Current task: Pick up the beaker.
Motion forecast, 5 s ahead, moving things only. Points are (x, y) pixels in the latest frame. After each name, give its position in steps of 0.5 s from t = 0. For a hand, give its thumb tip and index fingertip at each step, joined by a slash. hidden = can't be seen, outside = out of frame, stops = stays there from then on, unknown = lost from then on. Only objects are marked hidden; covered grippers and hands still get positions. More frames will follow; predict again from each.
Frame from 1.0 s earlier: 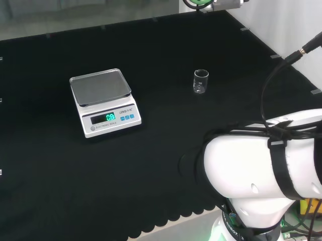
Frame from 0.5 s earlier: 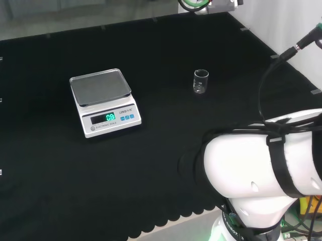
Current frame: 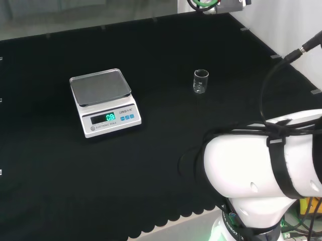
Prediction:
white robot hand: outside (167, 6)/(184, 0) (176, 18)/(193, 0) (181, 31)/(195, 5) (179, 33)/(192, 7) (181, 47)/(194, 27) (179, 56)/(193, 39) (179, 65)/(193, 49) (180, 71)/(193, 56) (183, 77)/(196, 63) (189, 83)/(199, 69)

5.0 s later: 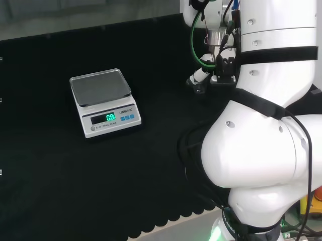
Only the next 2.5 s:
small clear glass beaker: (201, 81) (201, 81) (199, 81) (197, 81) (187, 69) (182, 61)
white robot hand: (189, 83)/(199, 69) (195, 87)/(201, 73) (193, 86)/(200, 73) (191, 85)/(198, 72) (182, 73)/(188, 59) (177, 65)/(181, 52)

